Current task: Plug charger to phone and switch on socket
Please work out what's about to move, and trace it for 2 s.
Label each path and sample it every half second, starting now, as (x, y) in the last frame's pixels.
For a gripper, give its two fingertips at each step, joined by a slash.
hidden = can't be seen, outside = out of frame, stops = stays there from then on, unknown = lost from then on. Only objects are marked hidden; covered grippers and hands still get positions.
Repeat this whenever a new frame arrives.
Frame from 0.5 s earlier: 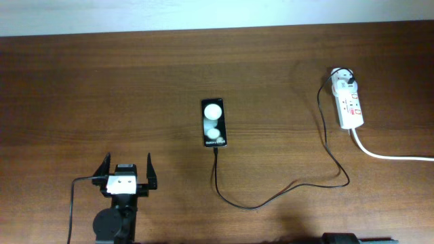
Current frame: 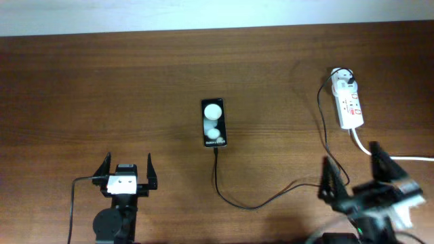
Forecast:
robot's right gripper: (328, 157)/(372, 142) (309, 145)/(342, 145) stops

